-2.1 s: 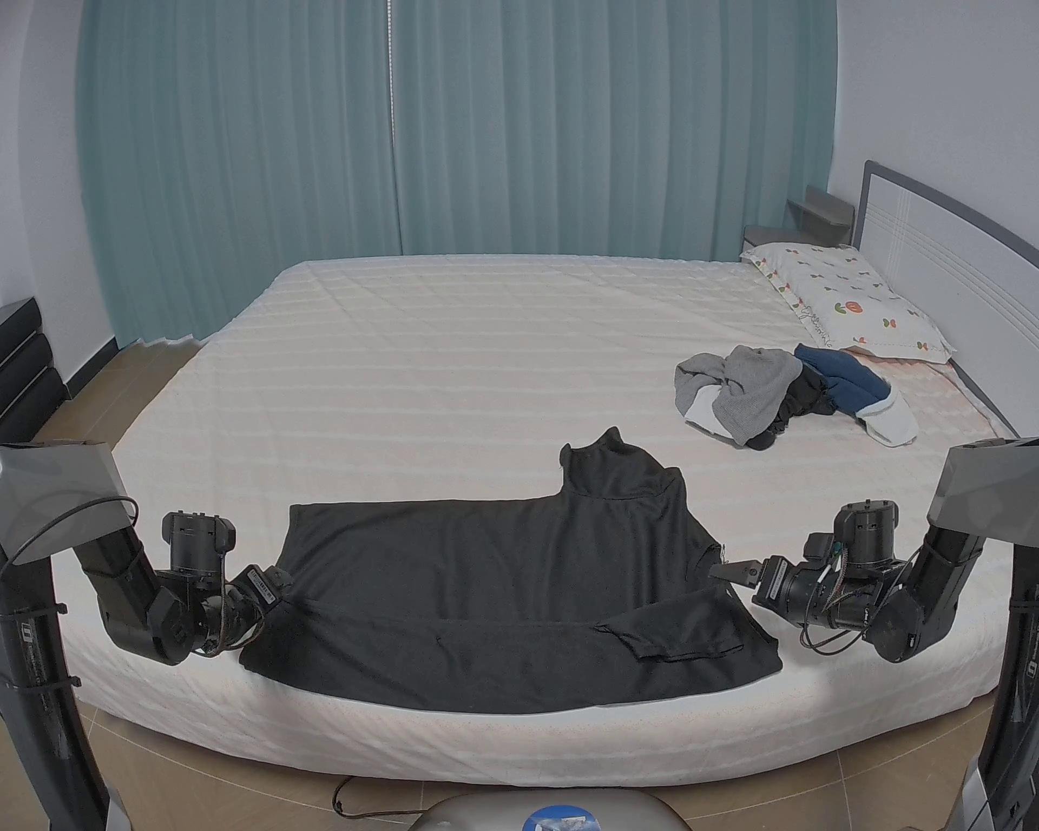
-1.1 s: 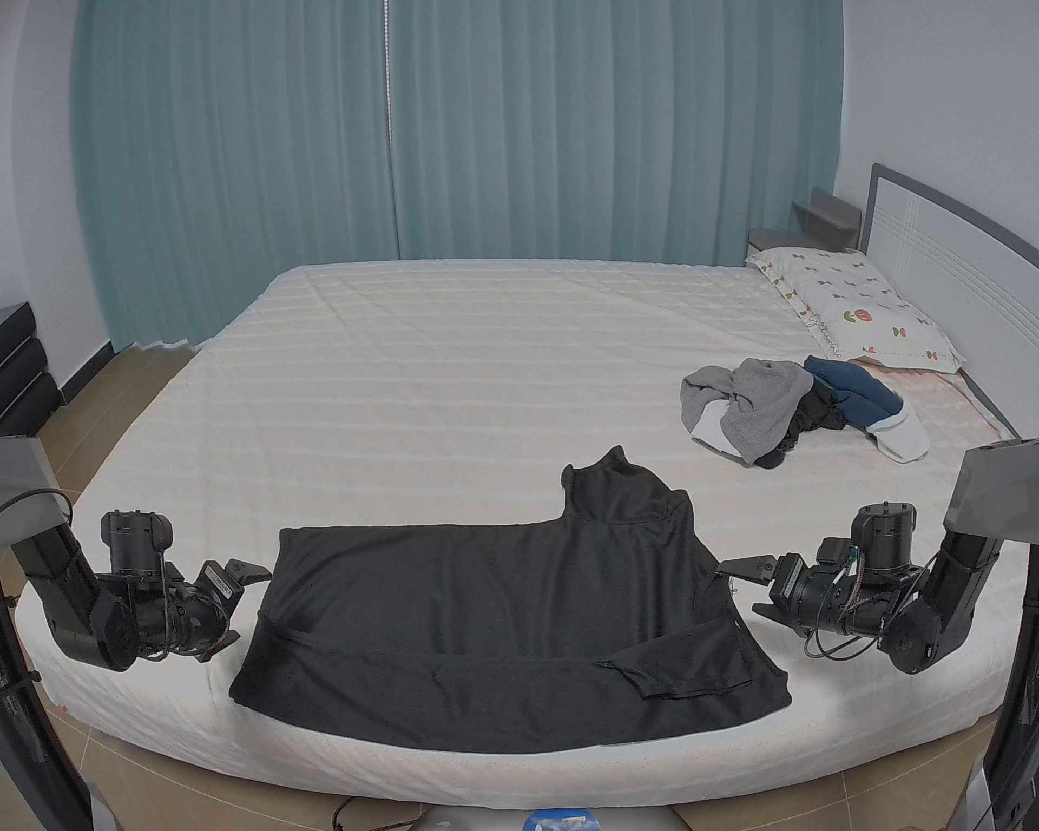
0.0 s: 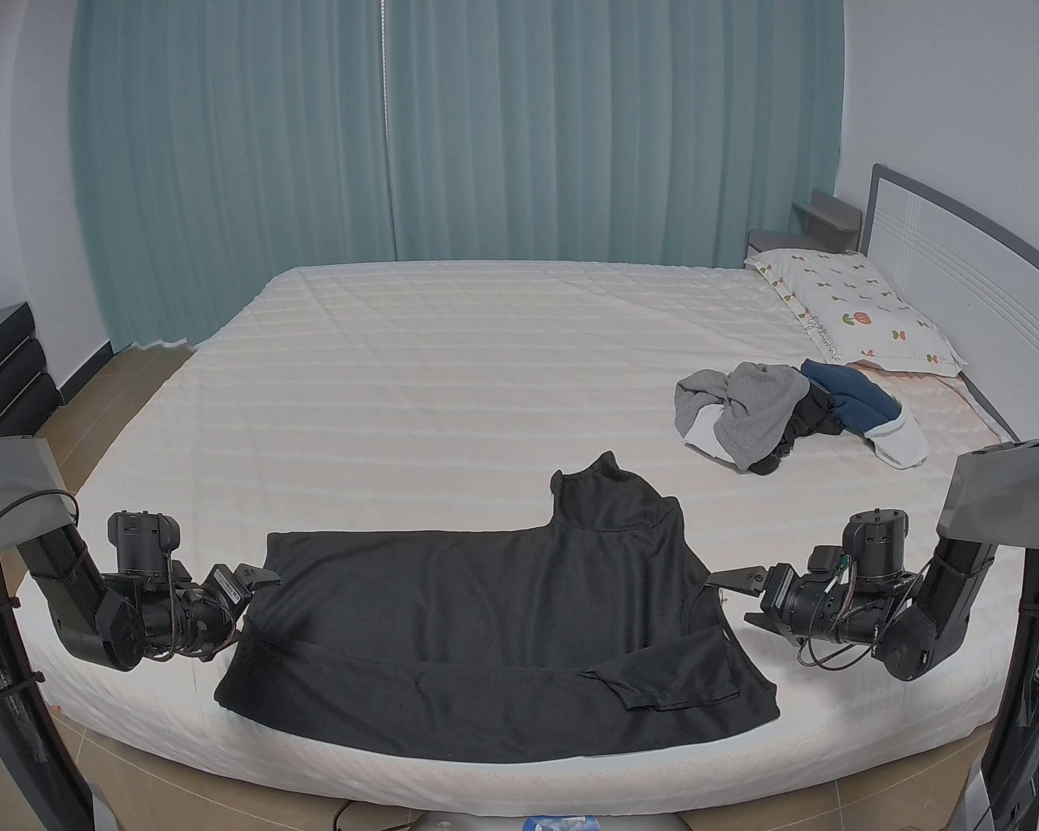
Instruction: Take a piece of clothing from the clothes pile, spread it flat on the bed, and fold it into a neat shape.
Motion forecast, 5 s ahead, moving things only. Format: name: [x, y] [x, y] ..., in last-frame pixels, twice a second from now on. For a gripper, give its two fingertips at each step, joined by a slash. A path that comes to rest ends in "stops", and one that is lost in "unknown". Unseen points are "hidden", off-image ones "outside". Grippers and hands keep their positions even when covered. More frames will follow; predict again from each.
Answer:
robot's left gripper: [241, 633]/[277, 581] [247, 617]/[281, 564] [234, 598]/[261, 540] [253, 607]/[284, 548] [317, 658]/[365, 608] [320, 654]/[370, 607] [305, 629]/[350, 580] [255, 607]/[296, 558] [240, 629]/[283, 586] [258, 622]/[260, 619] [251, 630]/[253, 628]

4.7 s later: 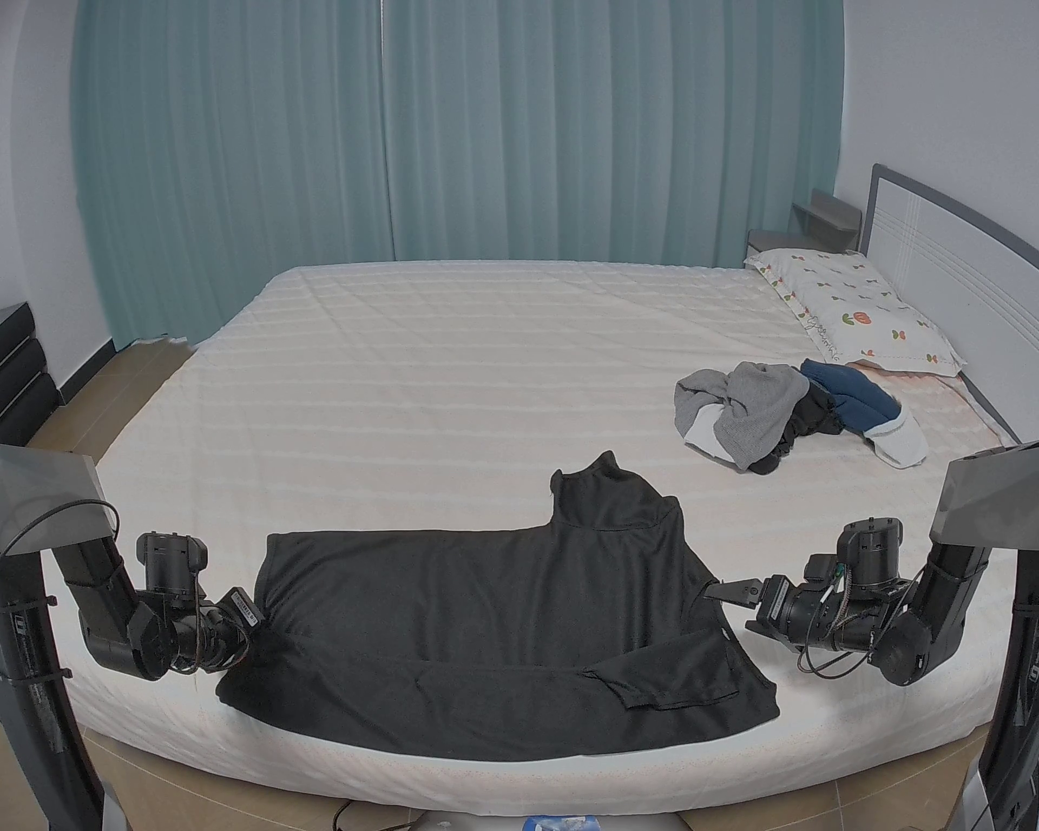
robot's left gripper: [255, 628]/[258, 625] [249, 630]/[252, 628] [250, 633]/[253, 630] [251, 634]/[253, 632] [251, 635]/[254, 632] [251, 635]/[254, 632] [245, 641]/[260, 627] [227, 652]/[269, 609] [212, 629]/[251, 581] stops
robot's right gripper: [710, 584]/[748, 617] [702, 590]/[745, 616] [689, 608]/[734, 627] [681, 612]/[727, 626] [704, 632]/[707, 632] [714, 611]/[716, 612] [712, 615]/[714, 615] [689, 608]/[735, 621] [701, 583]/[742, 606] stops

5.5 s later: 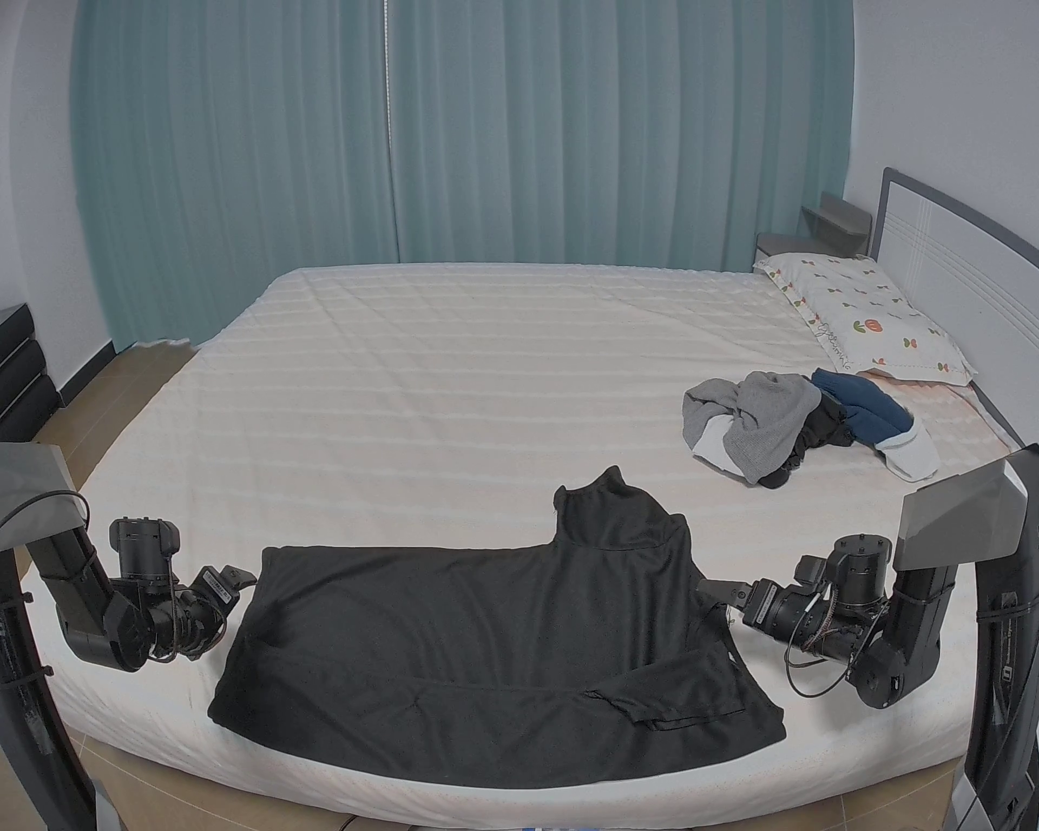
black turtleneck shirt: [510, 654] [518, 648] [520, 638] [518, 625] [530, 637] [543, 650] [550, 657] [550, 655] stops
robot's left gripper: [218, 632]/[254, 581] [221, 637]/[257, 587] [224, 640]/[262, 590] [224, 633]/[261, 583] [224, 634]/[261, 584] [238, 625]/[275, 572] [259, 573]/[303, 528] [282, 555]/[331, 528] [295, 560]/[342, 534] [313, 549]/[319, 545] [296, 538]/[298, 536]
robot's right gripper: [704, 577]/[743, 601] [705, 576]/[745, 600] [705, 576]/[745, 600] [706, 575]/[745, 599] [706, 575]/[745, 599] [708, 569]/[747, 593] [713, 568]/[750, 595] [715, 570]/[751, 598] [711, 568]/[748, 596] [711, 565]/[748, 593] [709, 538]/[749, 566]

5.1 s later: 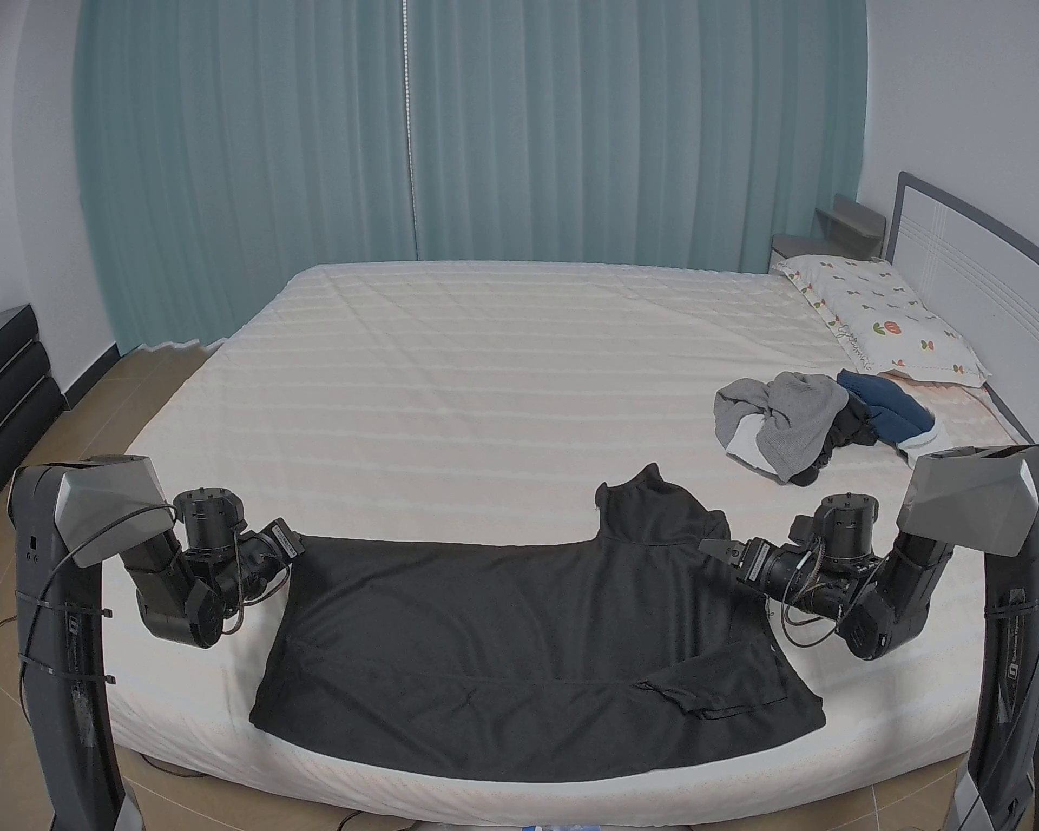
robot's left gripper: [293, 538]/[295, 537] [283, 535]/[285, 533] [274, 530]/[277, 528] [274, 530]/[277, 528] [273, 524]/[275, 522] [261, 506]/[264, 504] [263, 515]/[265, 513] [267, 536]/[269, 535] [256, 521]/[258, 519] [262, 523]/[264, 521] [260, 560]/[263, 559]
robot's right gripper: [705, 537]/[749, 561] [684, 487]/[734, 508] [669, 483]/[718, 503] [683, 503]/[705, 512] [708, 497]/[711, 498] [738, 468]/[740, 470] [738, 491]/[740, 493] [745, 524]/[747, 525] [745, 493]/[748, 495] [743, 495]/[746, 496] [750, 542]/[753, 543]

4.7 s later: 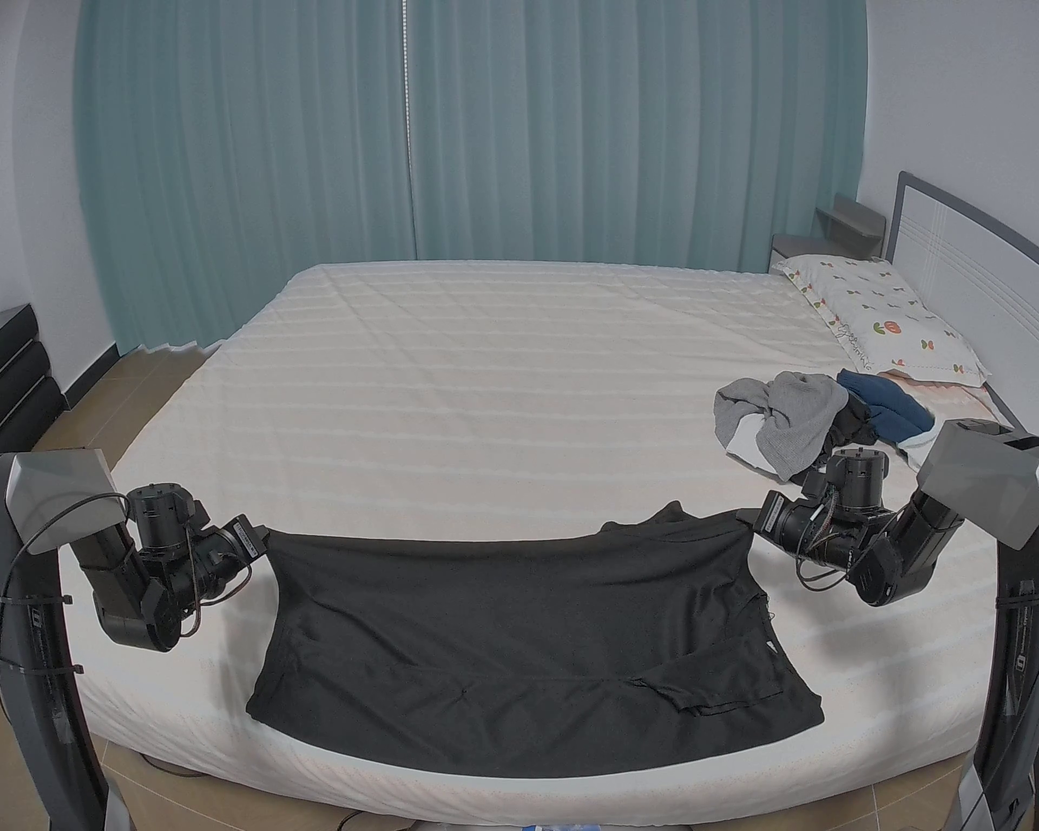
black turtleneck shirt: [532, 646] [539, 669] [539, 676] stops
robot's left gripper: [262, 532]/[264, 530] [257, 582]/[260, 582] [249, 617]/[252, 617] [252, 642]/[255, 643] [229, 643]/[284, 661] [228, 620]/[281, 613] [246, 600]/[288, 571] [273, 605]/[315, 571] [290, 587]/[292, 585] stops
robot's right gripper: [744, 506]/[746, 508] [759, 565]/[762, 566] [769, 591]/[772, 592] [781, 626]/[784, 626] [758, 625]/[799, 628] [763, 582]/[803, 605] [762, 566]/[794, 599] [757, 571]/[789, 603] [742, 567]/[776, 600] [736, 560]/[768, 590] [762, 575]/[764, 577]

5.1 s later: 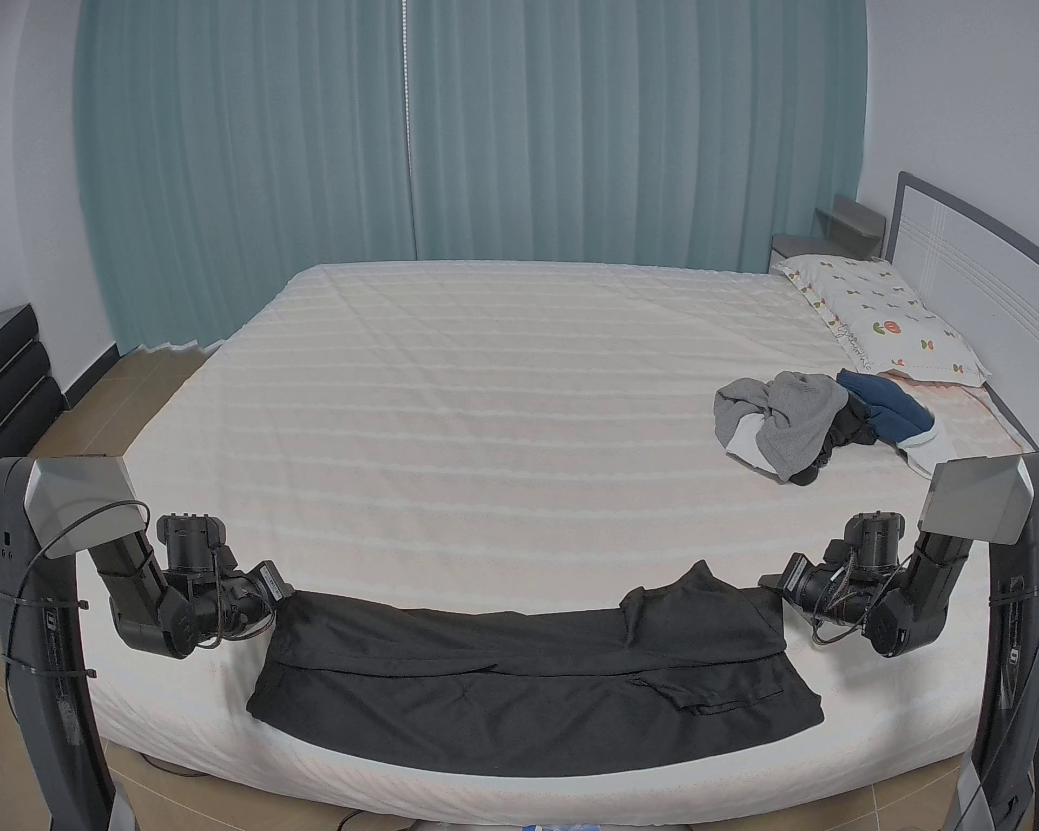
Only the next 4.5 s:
black turtleneck shirt: [541, 682] [541, 682] [541, 682] [540, 677] [539, 657] stops
robot's left gripper: [289, 591]/[291, 590] [289, 591]/[291, 590] [266, 602]/[310, 568] [250, 602]/[294, 565] [262, 662]/[301, 617] stops
robot's right gripper: [764, 573]/[766, 575] [768, 560]/[782, 575] [766, 551]/[801, 589] [769, 574]/[794, 626] [736, 610]/[767, 661] [702, 625]/[739, 672] [700, 623]/[736, 672] [703, 616]/[737, 669] [736, 621]/[772, 671] [708, 634]/[745, 681]

